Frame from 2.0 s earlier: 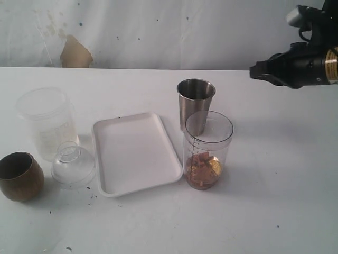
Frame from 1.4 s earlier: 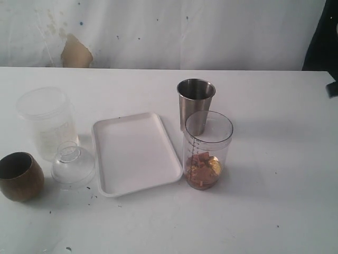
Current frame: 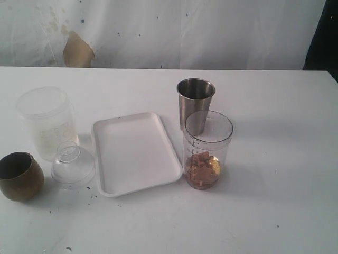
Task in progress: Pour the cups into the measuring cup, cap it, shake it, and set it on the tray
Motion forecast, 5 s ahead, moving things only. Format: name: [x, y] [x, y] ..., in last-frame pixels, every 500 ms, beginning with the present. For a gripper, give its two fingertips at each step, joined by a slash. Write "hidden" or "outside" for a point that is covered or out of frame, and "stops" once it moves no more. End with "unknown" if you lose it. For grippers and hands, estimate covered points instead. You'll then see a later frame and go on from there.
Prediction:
clear domed shaker lid: [73, 166] [73, 166] [73, 166] [73, 166] [73, 166] [73, 166] [73, 166] [73, 166] [71, 162] [94, 113] [137, 107]
robot's left gripper: outside outside outside [46, 139]/[83, 152] [57, 142]/[93, 153] [59, 144]/[88, 152] [59, 145]/[92, 151] [59, 149]/[91, 153] [62, 146]/[84, 148] [67, 90]/[91, 93] [141, 65]/[166, 72]

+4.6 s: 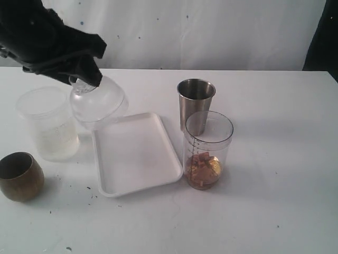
clear domed shaker lid: [99, 103] [146, 108] [194, 113] [207, 118] [210, 120] [210, 120] [211, 120] [211, 118] [211, 117] [212, 117] [215, 111]
clear measuring cup with brown pieces: [206, 150] [206, 150] [206, 150] [207, 149] [208, 149] [208, 148] [208, 148] [208, 148] [208, 148] [208, 148] [209, 143]
robot's left gripper: [78, 78]/[101, 79] [156, 71]/[180, 81] [195, 87]/[218, 98] [203, 94]/[224, 106] [206, 98]/[226, 109] [204, 111]/[223, 123] [189, 103]/[229, 126] [184, 95]/[226, 120] [180, 134]/[218, 157] [191, 137]/[227, 159] [200, 132]/[235, 151]

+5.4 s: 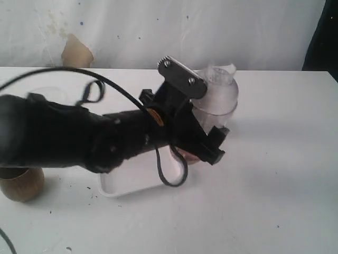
clear domed shaker lid: [215, 93] [188, 96] [125, 71] [58, 38] [12, 46] [6, 57] [17, 77] [18, 83] [15, 82] [13, 80] [12, 78]
clear measuring cup with brown pieces: [202, 125] [172, 142] [125, 124] [68, 94] [9, 95] hidden [3, 77] [3, 75] [3, 71] [3, 61] [3, 55]
robot's left gripper: [188, 103]/[224, 131] [122, 76]/[165, 77] [123, 92]/[164, 98] [81, 87]/[122, 104] outside outside outside outside outside outside outside

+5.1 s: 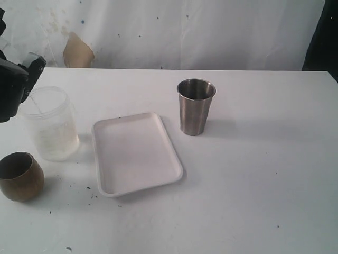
clear domed shaker lid: [12, 77] [12, 77] [12, 77] [12, 78] [13, 78] hidden hidden [1, 8] [32, 8] [101, 22] [132, 53]
clear measuring cup with brown pieces: [3, 54] [3, 54] [3, 54] [3, 55] [3, 56] [4, 80] hidden [6, 66] [41, 63] [112, 74] [139, 100]
robot's left gripper: outside outside outside outside outside outside outside outside/[1, 35] [17, 38]/[66, 48] [100, 53]/[141, 66] [138, 100]/[168, 117]

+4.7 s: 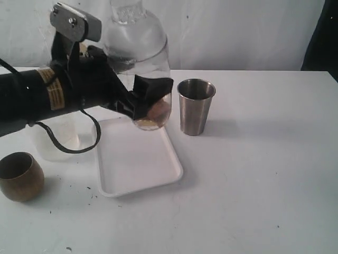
clear domed shaker lid: [135, 33] [129, 66] [126, 88] [125, 93] [125, 98] stops
clear measuring cup with brown pieces: [145, 85] [134, 110] [128, 127] [127, 129] [127, 132] stops
robot's left gripper: [136, 64]/[169, 85] [135, 108]/[164, 126] [122, 116]/[152, 127] [121, 117]/[156, 133] [92, 119]/[133, 135] [55, 136]/[59, 136] outside outside outside outside outside

